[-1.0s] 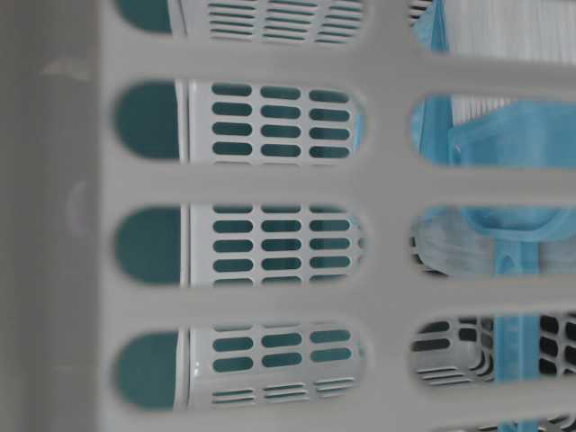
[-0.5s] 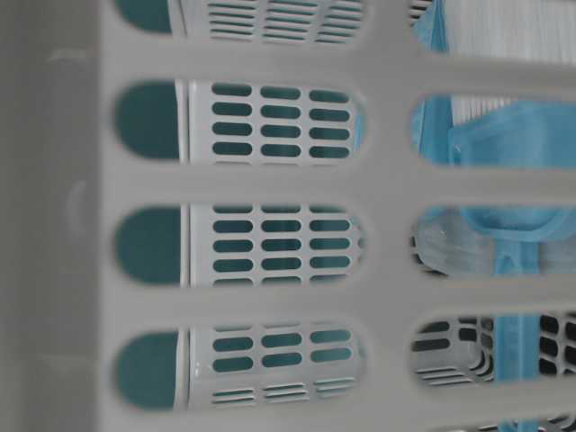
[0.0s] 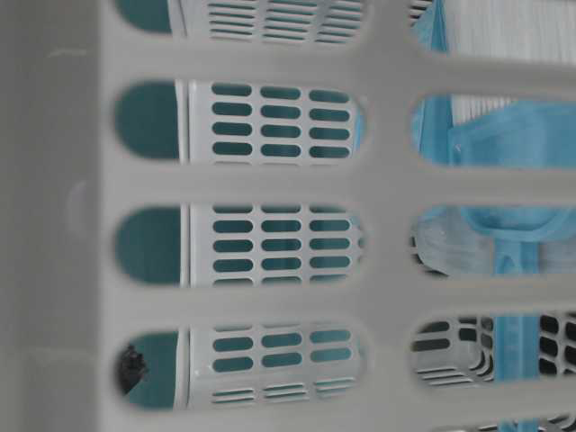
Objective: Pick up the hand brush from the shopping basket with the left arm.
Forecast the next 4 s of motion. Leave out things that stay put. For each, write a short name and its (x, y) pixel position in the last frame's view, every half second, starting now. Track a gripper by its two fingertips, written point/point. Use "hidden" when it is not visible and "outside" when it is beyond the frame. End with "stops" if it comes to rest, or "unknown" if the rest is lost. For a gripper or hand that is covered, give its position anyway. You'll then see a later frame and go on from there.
blue hand brush: (515, 166) (515, 166) (515, 166) (515, 166) (515, 166) (516, 166) (501, 163) hidden hidden
black robot gripper: (144, 360)/(146, 371) (277, 339)/(278, 355) (455, 334)/(447, 357) (569, 335)/(552, 360) (573, 344)/(550, 364) (573, 337)/(557, 355) (563, 333)/(546, 353) outside outside

